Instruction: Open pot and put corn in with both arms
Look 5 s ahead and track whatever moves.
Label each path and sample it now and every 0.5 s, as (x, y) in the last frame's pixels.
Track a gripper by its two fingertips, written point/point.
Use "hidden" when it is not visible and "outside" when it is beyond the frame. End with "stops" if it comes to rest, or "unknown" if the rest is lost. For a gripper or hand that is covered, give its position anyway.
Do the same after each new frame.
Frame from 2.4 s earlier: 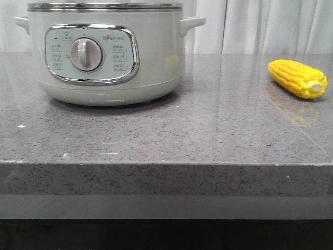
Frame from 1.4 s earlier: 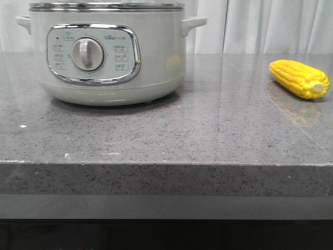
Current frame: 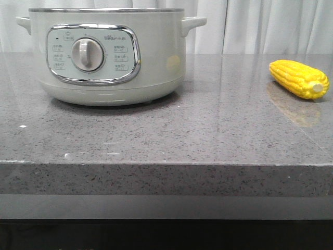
yellow corn cob: (298, 79) (298, 79) (298, 79) (298, 79) (298, 79) (302, 68) hidden hidden hidden (126, 5) hidden
robot's right gripper: outside outside (312, 27)/outside (289, 62)/(317, 63) (286, 83)/(313, 83) (289, 79)/(311, 80) outside outside outside (121, 15)/(148, 17) (121, 5)/(150, 8)

